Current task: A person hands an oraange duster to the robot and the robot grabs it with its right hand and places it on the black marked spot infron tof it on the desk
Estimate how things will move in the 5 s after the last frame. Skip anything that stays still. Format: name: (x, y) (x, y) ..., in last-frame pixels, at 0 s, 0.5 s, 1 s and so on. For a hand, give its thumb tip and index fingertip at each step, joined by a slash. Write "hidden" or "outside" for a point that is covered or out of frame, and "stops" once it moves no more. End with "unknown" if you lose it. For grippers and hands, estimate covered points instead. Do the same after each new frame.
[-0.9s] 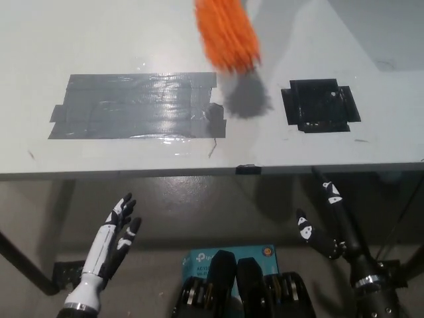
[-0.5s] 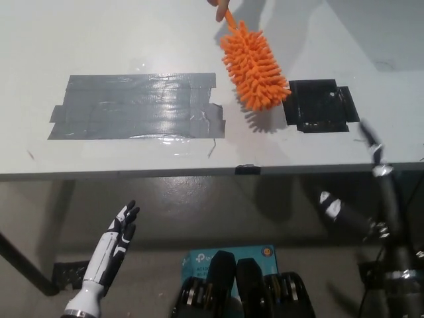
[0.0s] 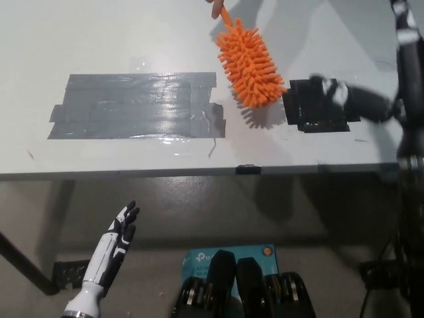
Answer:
orange duster: (247, 56) (254, 50) (266, 42) (248, 51) (270, 66) (280, 51) (298, 7) (353, 8) (352, 25) (328, 77) (330, 96)
left robot hand: (132, 225)/(134, 201) (132, 226)/(134, 202) (133, 222)/(134, 198) (134, 213)/(135, 189) (135, 210)/(136, 187) (135, 208)/(137, 185) (136, 205)/(137, 181) (135, 209)/(136, 186) stops
right robot hand: (312, 79)/(391, 0) (279, 52)/(330, 0) (242, 64)/(270, 9) (226, 87)/(249, 42) (270, 97)/(274, 69) (279, 78)/(285, 53) (287, 21)/(302, 1) (333, 9)/(352, 0) (352, 63)/(360, 19) (333, 110)/(339, 78) (335, 110)/(342, 63)
human hand: (215, 17)/(209, 1) (219, 12)/(220, 1) (229, 9)/(232, 1) (216, 13)/(216, 1) (237, 23)/(227, 8) (243, 18)/(234, 6) outside outside outside outside outside

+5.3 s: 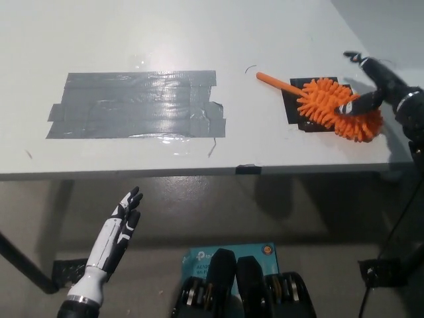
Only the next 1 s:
right robot hand: (336, 110)/(344, 54) (357, 39)/(402, 8) (338, 109)/(379, 34)

